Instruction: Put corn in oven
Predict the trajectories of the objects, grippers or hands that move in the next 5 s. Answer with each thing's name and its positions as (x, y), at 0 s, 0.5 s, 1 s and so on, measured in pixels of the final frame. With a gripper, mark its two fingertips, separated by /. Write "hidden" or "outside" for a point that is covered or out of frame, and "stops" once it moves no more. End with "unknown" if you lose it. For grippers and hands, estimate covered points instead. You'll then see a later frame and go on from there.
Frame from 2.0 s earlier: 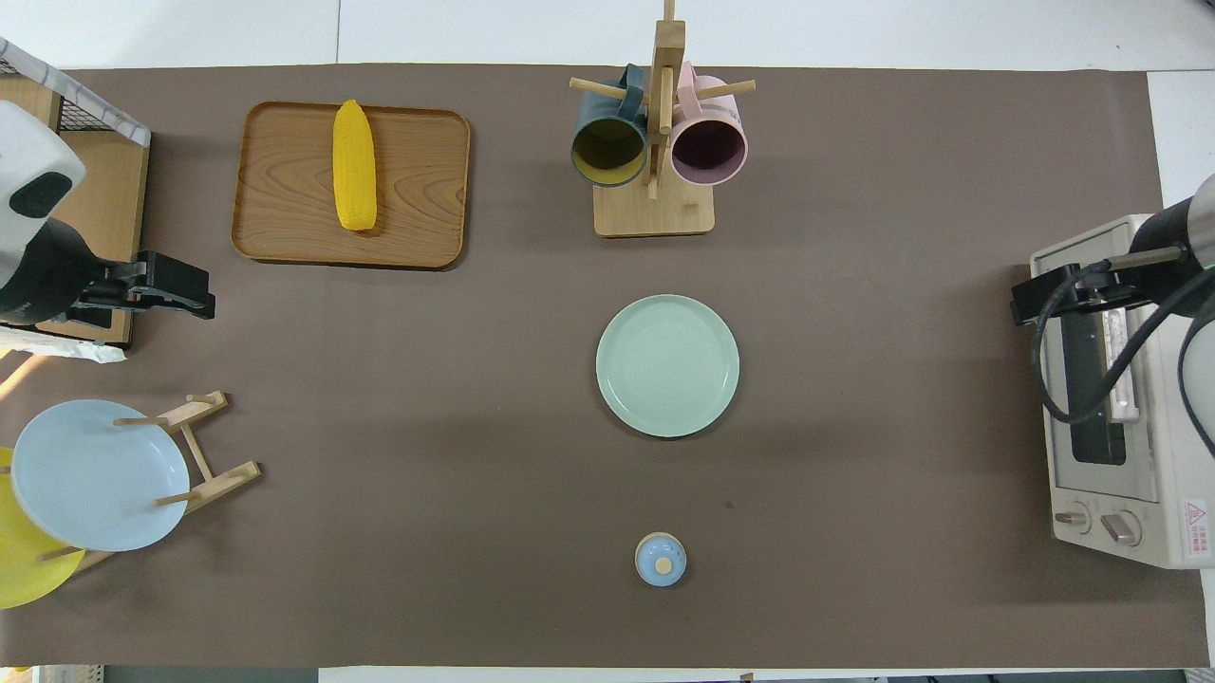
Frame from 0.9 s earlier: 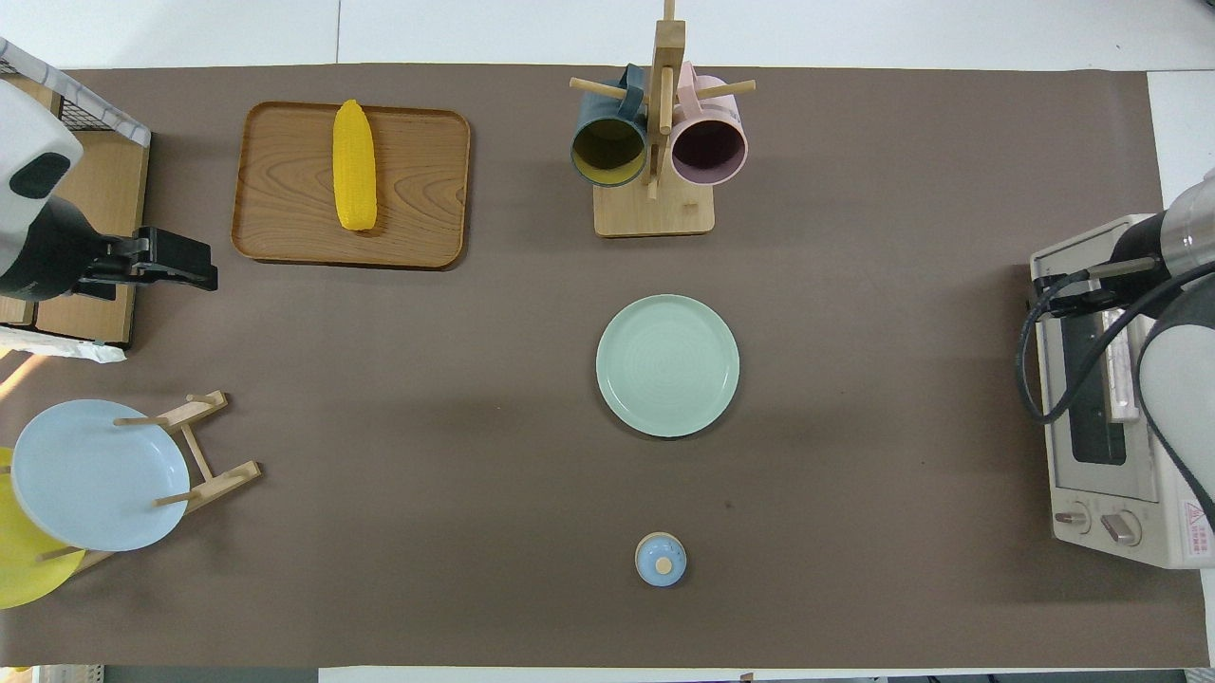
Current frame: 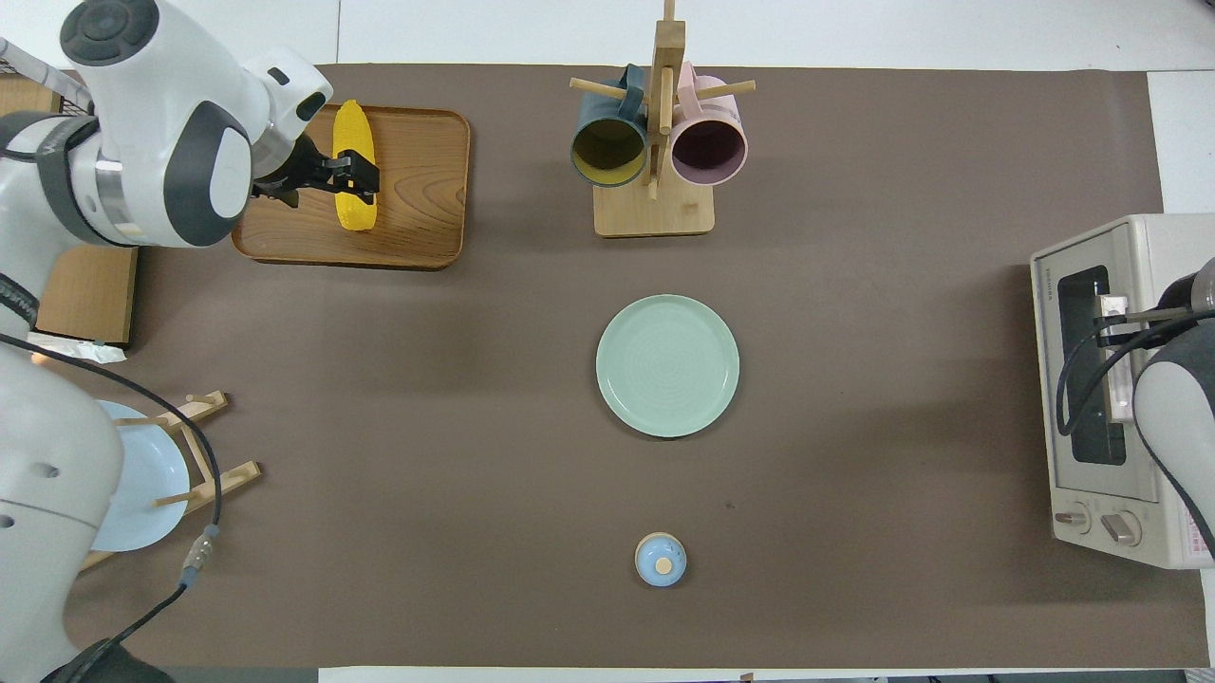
yellow corn cob: (353, 165) (353, 165) (353, 165) (353, 165) (356, 165) (370, 162) (442, 209) (550, 284) (646, 349) (656, 354) (661, 362)
toaster oven door: (1095, 362) (1095, 362) (1095, 362) (1066, 362) (1035, 364) (1010, 367) (993, 369) stops
robot's left gripper: (366, 192)/(296, 195) (381, 177)/(315, 180) (390, 176)/(326, 177) (385, 177)/(323, 176) (374, 178)/(336, 177) (380, 167)/(342, 170) (457, 215)/(413, 221) (597, 311)/(555, 315) (667, 361)/(627, 364) (674, 363)/(634, 366) (683, 364)/(623, 367)
robot's right gripper: (1125, 339)/(1124, 339) (1133, 343)/(1132, 343) (1128, 343)/(1128, 343) (1071, 343)/(1070, 343) (1011, 344)/(1010, 344) (953, 345)/(953, 345) (925, 348)/(925, 348) (912, 351)/(912, 351) (911, 352)/(910, 352) (906, 357)/(906, 357) (880, 353)/(879, 353)

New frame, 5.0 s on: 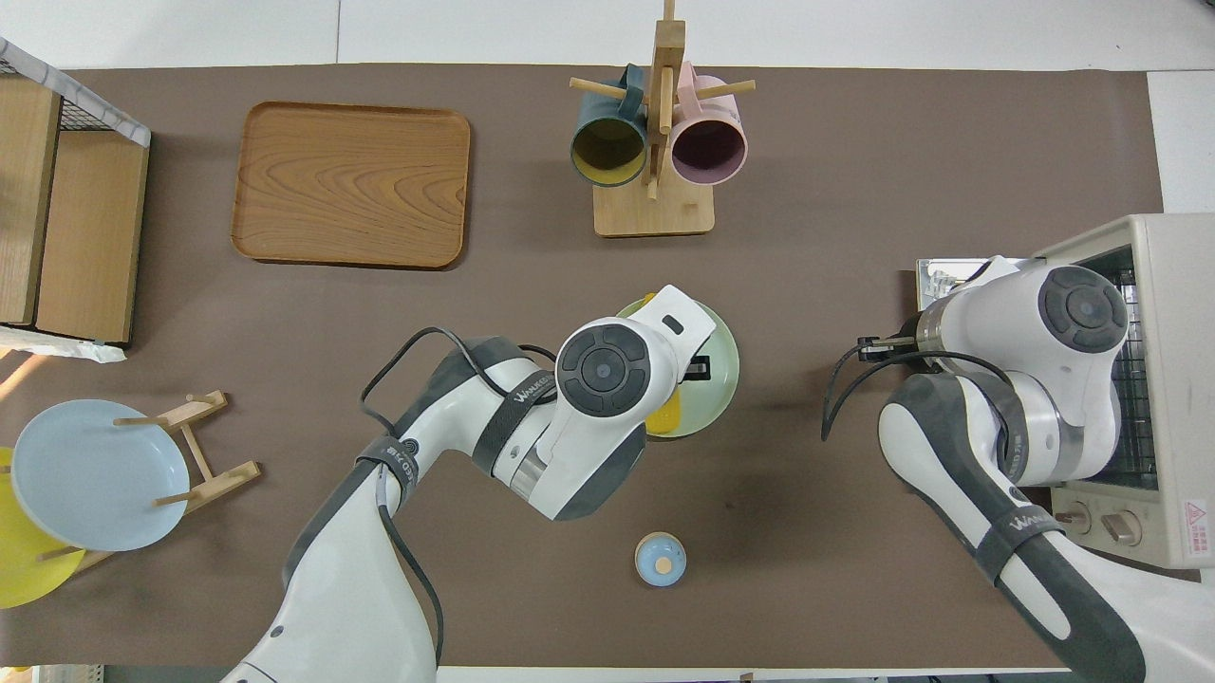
yellow corn cob: (661, 362) (668, 364) (668, 364) (668, 364) (668, 364) (668, 364) (688, 360) (759, 336) hidden hidden hidden
light green plate: (666, 364) (666, 364) (666, 364) (666, 364) (666, 364) (666, 364) (680, 362) (746, 339) hidden hidden hidden
robot's left gripper: (683, 364)/(624, 367) (640, 339)/(570, 343) (423, 249)/(346, 263) (240, 290)/(150, 292) (200, 325)/(99, 323) (204, 318)/(105, 317) stops
robot's right gripper: (880, 354)/(880, 354) (870, 344)/(854, 343) (814, 338)/(760, 339) (667, 350)/(598, 349) (605, 360)/(571, 359) (612, 371)/(583, 372) (616, 368)/(613, 368) (667, 345)/(665, 345) (822, 320)/(820, 320) (964, 357)/(961, 357) (1020, 372)/(1017, 372)

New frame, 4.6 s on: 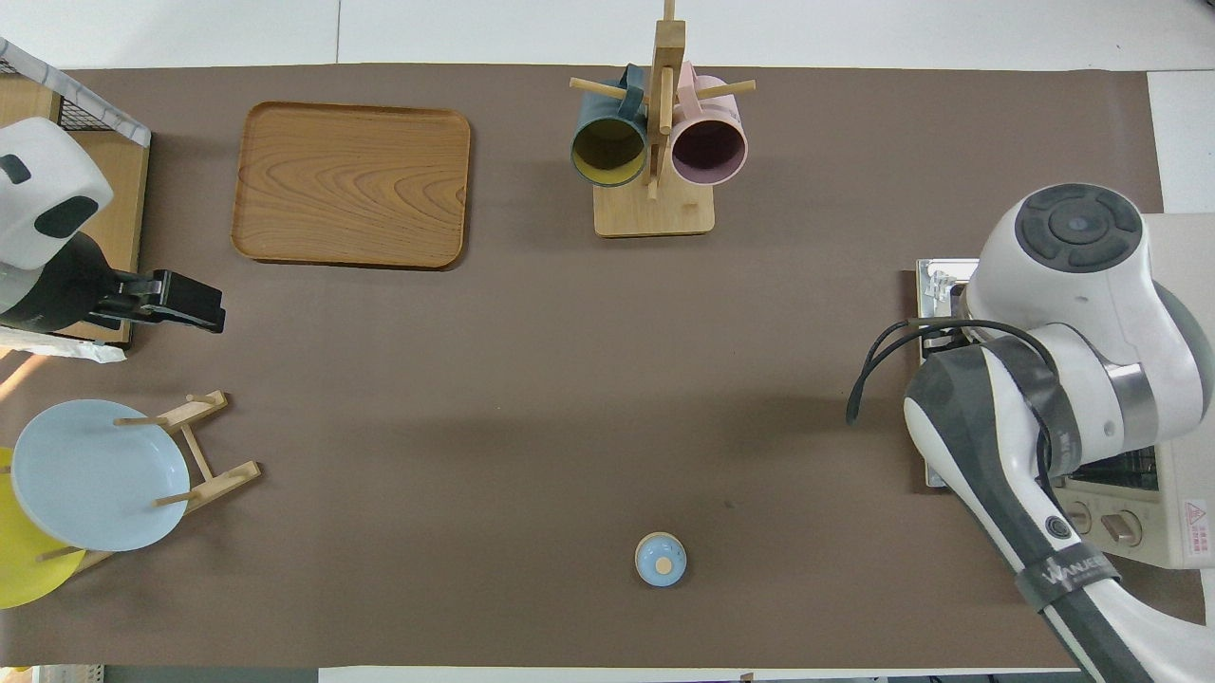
toaster oven door: (985, 372) (985, 372) (985, 372) (985, 372) (985, 372) (985, 372) (985, 372) (985, 372) (985, 372) (995, 369) (1045, 362)
robot's right gripper: (976, 364)/(973, 364) (1023, 373)/(1021, 373) (1036, 373)/(1021, 373) (1039, 372)/(1024, 372) (1012, 353)/(998, 353) (901, 346)/(900, 346) (888, 354)/(887, 354) (905, 358)/(905, 358) (914, 358)/(913, 358) (927, 356)/(927, 356) (1027, 346)/(1026, 346)

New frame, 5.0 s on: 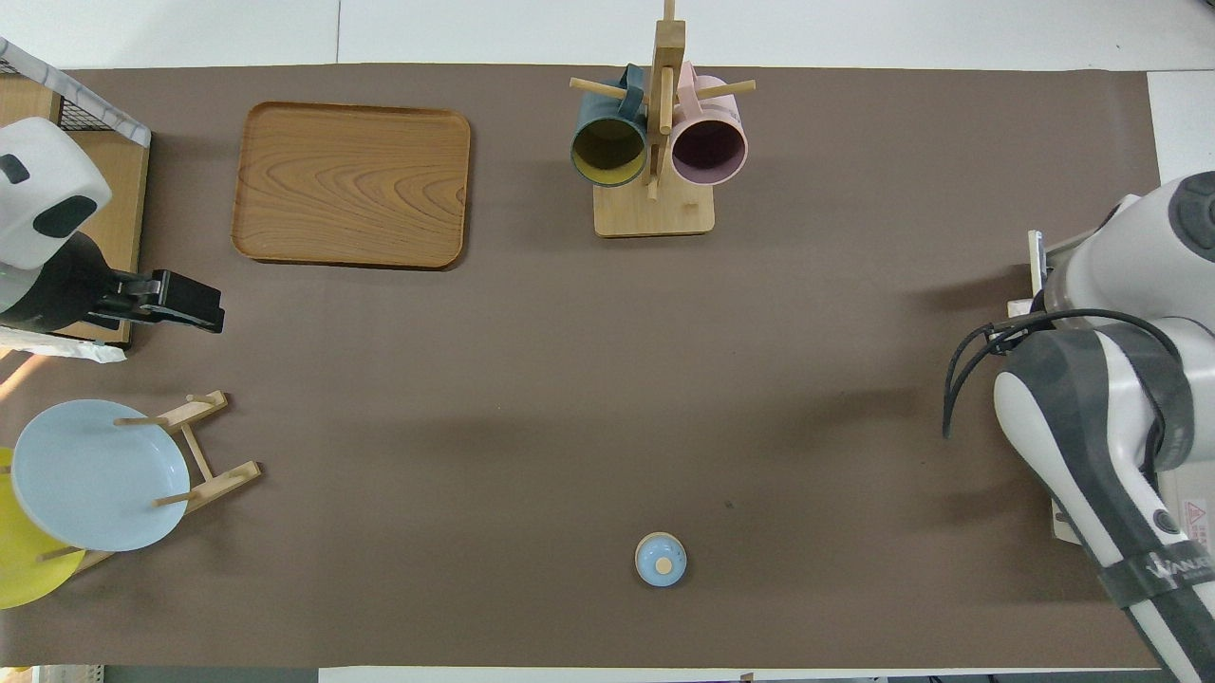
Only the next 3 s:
toaster oven door: (1044, 362) (1083, 362) (1092, 362) stops
robot's right gripper: (1024, 346)/(1023, 346) (1103, 343)/(1102, 343) (1116, 359)/(1115, 359) (1133, 359)/(1094, 365) (1097, 342)/(1007, 356) (1111, 309)/(1013, 324) (1111, 300)/(1013, 313)

